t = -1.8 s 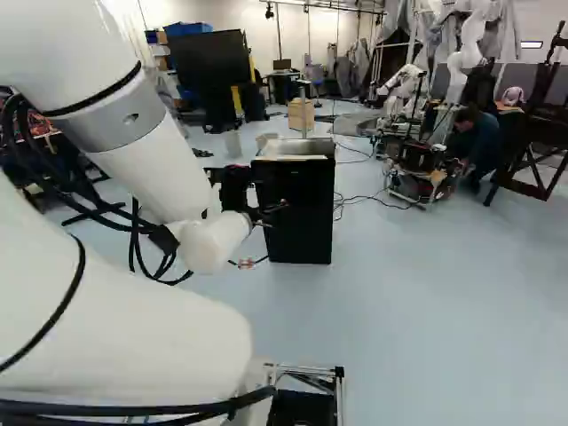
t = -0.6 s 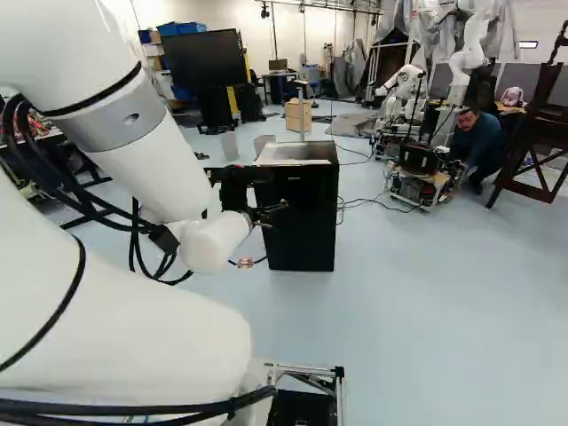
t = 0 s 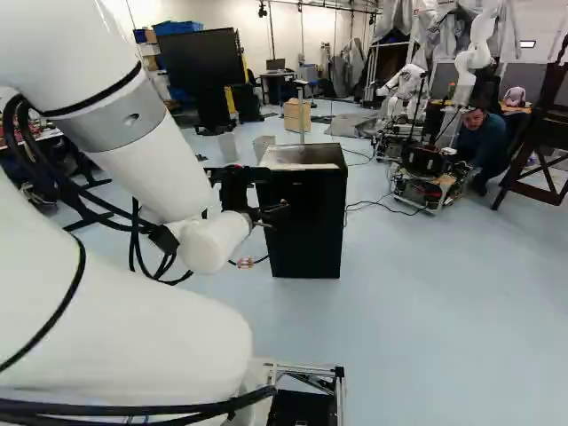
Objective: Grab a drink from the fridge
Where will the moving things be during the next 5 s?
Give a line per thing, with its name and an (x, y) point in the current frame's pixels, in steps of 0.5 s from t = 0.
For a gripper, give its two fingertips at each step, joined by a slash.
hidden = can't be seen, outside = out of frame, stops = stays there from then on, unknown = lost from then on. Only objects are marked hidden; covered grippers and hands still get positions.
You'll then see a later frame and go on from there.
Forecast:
black mini fridge door: (304, 224) (309, 228) (319, 232) (327, 235) (336, 238) stops
robot's right gripper: (245, 201)/(284, 202) (245, 201)/(284, 202) (245, 201)/(284, 202) (245, 201)/(284, 202) (245, 201)/(284, 202) (243, 199)/(282, 199) (247, 192)/(284, 196) (257, 194)/(290, 203) (266, 197)/(294, 210) (270, 194)/(295, 212) (269, 190)/(291, 209)

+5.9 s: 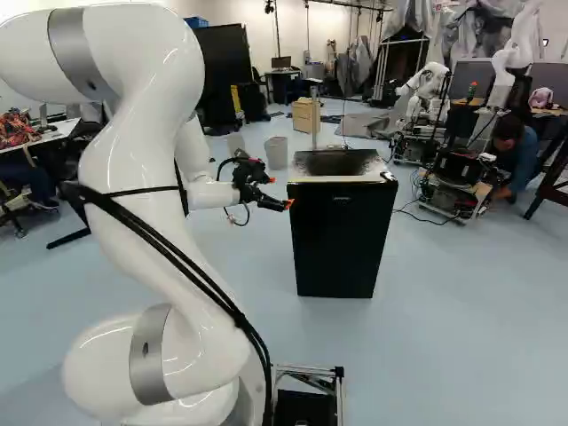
robot's right gripper: (276, 182)/(295, 202) (280, 182)/(299, 202) (280, 182)/(299, 202) (280, 182)/(299, 202) (281, 182)/(299, 202) (283, 181)/(301, 202) (283, 182)/(301, 202) (283, 187)/(301, 207) (285, 186)/(303, 206) (291, 186)/(308, 207) (294, 191)/(311, 212)

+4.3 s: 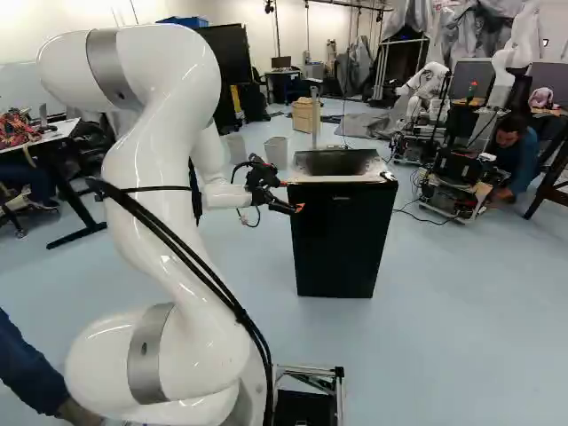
black mini fridge door: (339, 239) (341, 244) (342, 248) (344, 254) (348, 258) (350, 261) (352, 264) (359, 268) (366, 272) (373, 275) (384, 277)
robot's right gripper: (288, 186)/(306, 206) (293, 189)/(310, 210) (294, 195)/(312, 217) (294, 203)/(314, 226) (298, 212)/(319, 237) (305, 221)/(327, 249) (317, 229)/(339, 262) (333, 238)/(354, 277) (353, 246)/(371, 290) (376, 254)/(390, 304) (402, 261)/(411, 315)

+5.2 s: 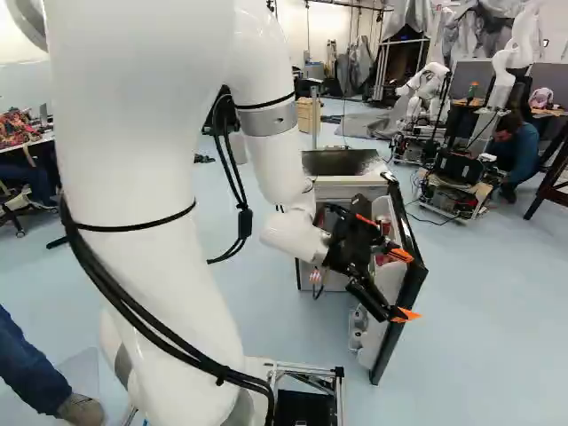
black mini fridge door: (390, 278) (402, 278) (411, 279) (417, 279) stops
robot's right gripper: (413, 264)/(420, 318) (440, 269)/(444, 326) (469, 275)/(470, 334) (473, 281)/(476, 342) (441, 260)/(461, 317) (401, 239)/(432, 283) (363, 223)/(399, 252) (340, 218)/(376, 237) (325, 218)/(361, 229) (313, 220)/(348, 226) (316, 223)/(349, 228)

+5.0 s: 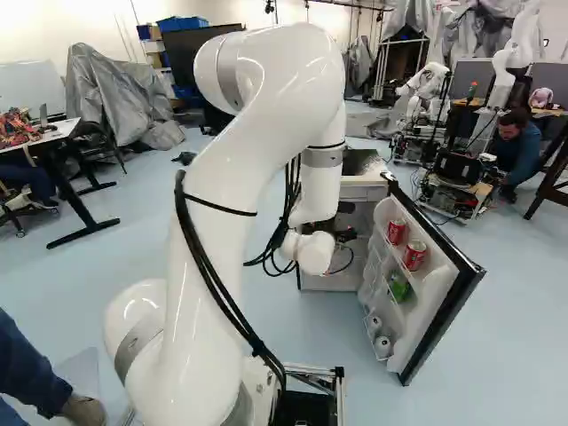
robot's right gripper: (316, 223)/(349, 228) (316, 225)/(347, 228) (314, 226)/(343, 228) (310, 228)/(338, 227) (309, 227)/(336, 225) (310, 223)/(336, 220) (310, 219)/(335, 215) stops

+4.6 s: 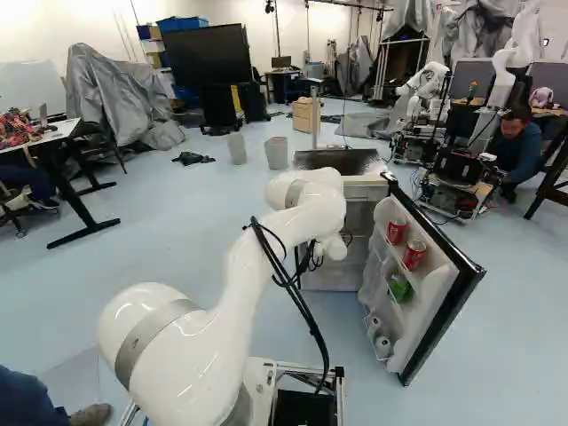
robot's right gripper: (313, 219)/(337, 214) (313, 216)/(336, 211) (311, 215)/(334, 209) (317, 212)/(326, 209) (317, 214)/(325, 212) (316, 219)/(325, 217) (316, 220)/(325, 219) (316, 221)/(326, 220) (316, 221)/(326, 220) (320, 217)/(330, 217) (322, 212)/(332, 213)

